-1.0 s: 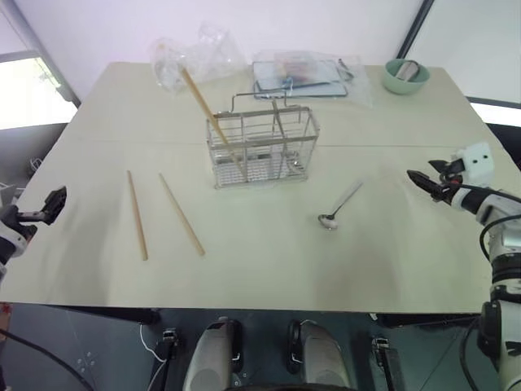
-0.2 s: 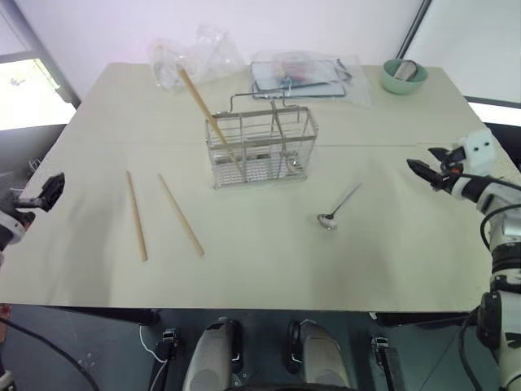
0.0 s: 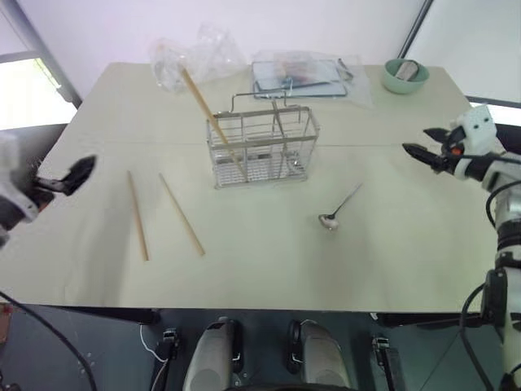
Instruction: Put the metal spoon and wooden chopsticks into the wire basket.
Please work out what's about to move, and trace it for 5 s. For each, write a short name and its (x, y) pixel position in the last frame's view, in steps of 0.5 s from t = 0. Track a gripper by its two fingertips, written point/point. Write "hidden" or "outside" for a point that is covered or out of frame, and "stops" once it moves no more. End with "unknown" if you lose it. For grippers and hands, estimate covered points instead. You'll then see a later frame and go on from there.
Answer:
metal spoon: (338, 208) (338, 208) (338, 208) (337, 209) (322, 168) (290, 76) (279, 81) (273, 116) (272, 137) (278, 136) (278, 136)
wooden chopstick: (136, 216) (136, 216) (136, 216) (136, 216) (136, 216) (136, 216) (136, 216) (136, 216) (136, 216) (136, 215) (145, 198)
left gripper: (96, 156)/(91, 158) (260, 213)/(242, 173) (267, 225)/(252, 185) (267, 221)/(252, 182) (247, 191)/(228, 154) (243, 178)/(224, 142) (213, 166)/(190, 141) (163, 152)/(134, 145) (133, 165)/(101, 167) (140, 193)/(119, 194) (141, 175)/(135, 176)
right gripper: (402, 145)/(422, 130) (348, 195)/(339, 172) (342, 218)/(326, 200) (339, 210)/(333, 207) (318, 172)/(318, 167) (287, 67)/(290, 62) (294, 71)/(295, 60) (323, 105)/(319, 83) (330, 146)/(324, 116) (321, 167)/(317, 138) (323, 168)/(321, 139)

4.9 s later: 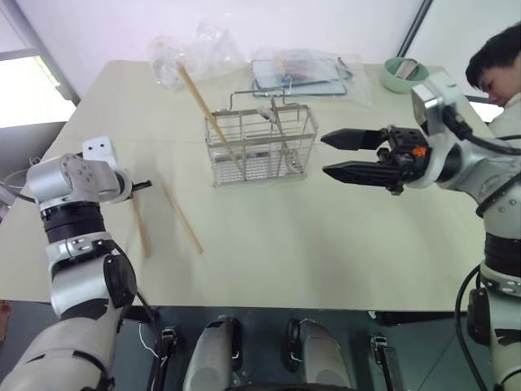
wooden chopstick: (138, 213) (172, 142) (207, 71) (233, 100) (238, 111) stops
wooden chopstick: (181, 214) (181, 214) (181, 214) (181, 214) (181, 214) (181, 214) (181, 214) (159, 186) (169, 51) (198, 51) (207, 79)
left gripper: (135, 192)/(129, 193) (167, 106)/(161, 106) (198, 20)/(193, 19) (242, 48)/(215, 44) (155, 21)/(117, 17) (168, 137)/(139, 140) (174, 187)/(162, 190) (149, 162)/(142, 165) outside outside outside
right gripper: (322, 169)/(320, 139) (323, 164)/(323, 137) (324, 158)/(327, 134) (328, 151)/(332, 129) (327, 150)/(332, 129) (321, 158)/(325, 136) (319, 161)/(324, 139) (319, 161)/(325, 140) (320, 160)/(326, 139) (329, 156)/(337, 136) (342, 152)/(351, 131)

